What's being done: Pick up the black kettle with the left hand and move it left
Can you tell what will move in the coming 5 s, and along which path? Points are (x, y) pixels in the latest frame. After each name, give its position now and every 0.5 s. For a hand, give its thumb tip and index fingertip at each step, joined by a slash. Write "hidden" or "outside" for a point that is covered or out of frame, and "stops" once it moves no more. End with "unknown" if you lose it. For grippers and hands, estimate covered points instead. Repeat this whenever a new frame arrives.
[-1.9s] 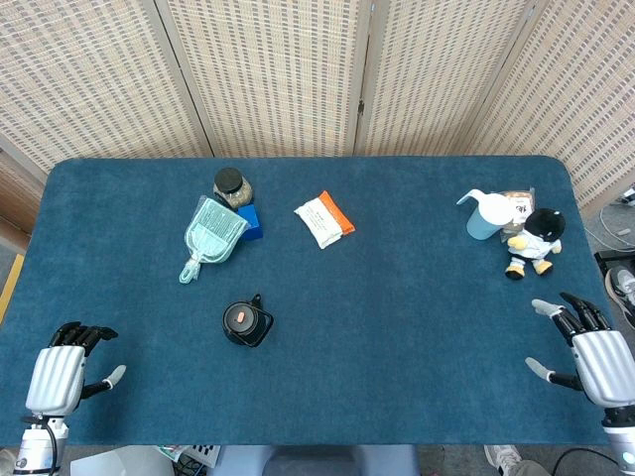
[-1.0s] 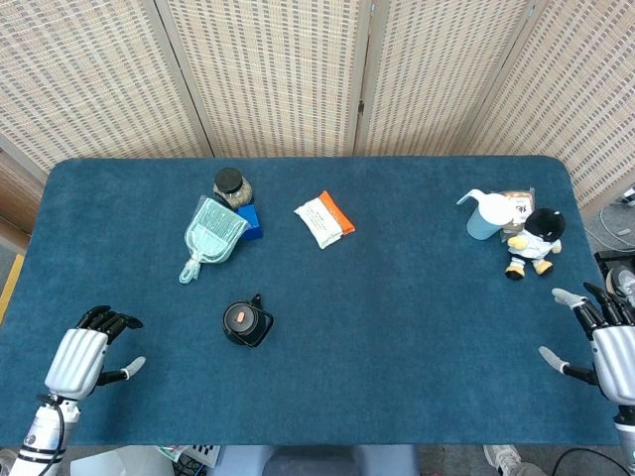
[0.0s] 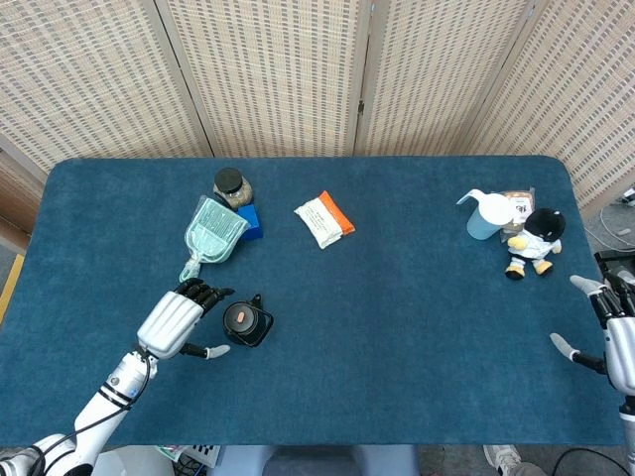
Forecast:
black kettle: (246, 322) (246, 322) (246, 322) (246, 322) (234, 312) (228, 307) (228, 307) (228, 307) (226, 304) (222, 297) (219, 293)
left robot hand: (229, 347)/(234, 292) (246, 349)/(267, 301) (261, 352)/(281, 303) (267, 346)/(286, 297) (243, 334)/(262, 295) (210, 333)/(225, 292) (214, 339)/(231, 293) (233, 335)/(250, 290) (229, 331)/(245, 285) (216, 322)/(225, 275) (204, 324)/(212, 279)
right robot hand: (552, 335)/(571, 278) (554, 339)/(573, 282) (559, 342)/(579, 285) (566, 345)/(587, 289) (563, 345)/(584, 288) stops

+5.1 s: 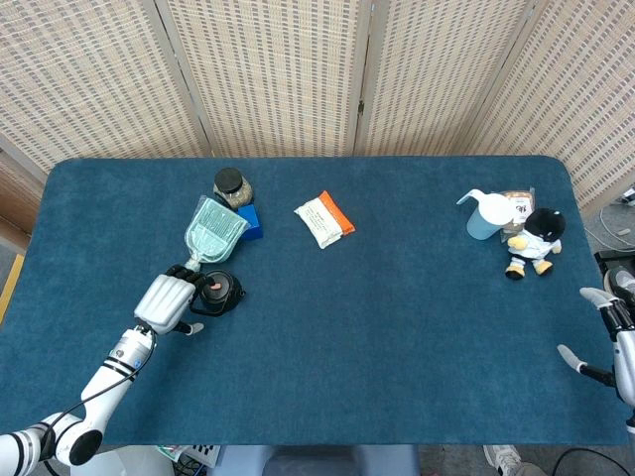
black kettle: (219, 293) (219, 293) (219, 293) (220, 293) (220, 295) (221, 297) (221, 298) (220, 301) (215, 306) (193, 321) (182, 317)
left robot hand: (202, 326)/(212, 282) (213, 335)/(224, 294) (207, 338)/(212, 295) (208, 341)/(211, 298) (208, 344)/(210, 302) (210, 347)/(213, 306) (211, 352)/(216, 309) (234, 349)/(217, 310) (234, 331)/(209, 306) (213, 318)/(183, 306) (189, 298)/(164, 299)

